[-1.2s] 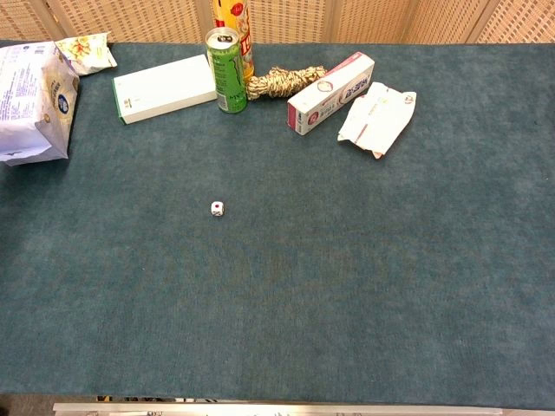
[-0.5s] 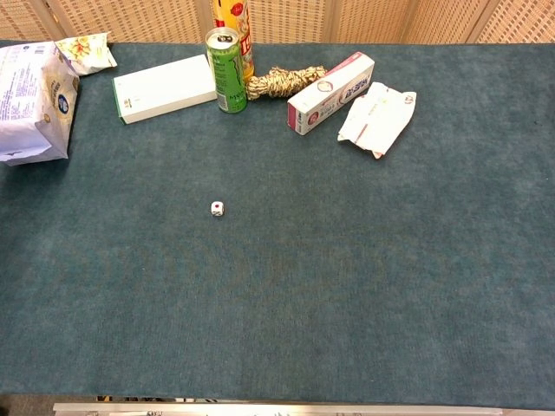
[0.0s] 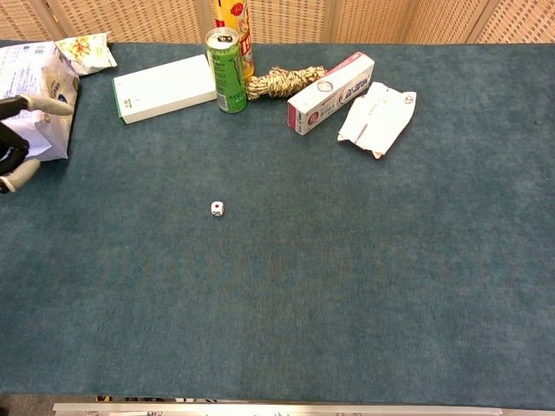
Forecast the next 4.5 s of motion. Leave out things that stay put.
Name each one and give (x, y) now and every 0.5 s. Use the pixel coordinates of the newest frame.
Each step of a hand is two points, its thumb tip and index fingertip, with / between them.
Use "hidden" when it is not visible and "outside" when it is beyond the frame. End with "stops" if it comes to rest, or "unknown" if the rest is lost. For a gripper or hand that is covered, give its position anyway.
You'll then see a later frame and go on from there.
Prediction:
small white die: (217, 209) (217, 209) (217, 209) (218, 208) (218, 195) (216, 186) (216, 186) (213, 182) (207, 175) (207, 175)
robot hand: (37, 162)/(70, 110) (135, 198)/(180, 187) (176, 226)/(213, 223) (184, 219)/(219, 216) (186, 209)/(222, 203) (186, 195)/(222, 186) (189, 201)/(225, 191) (189, 201)/(223, 192) (181, 187)/(213, 179) (166, 168)/(204, 149)

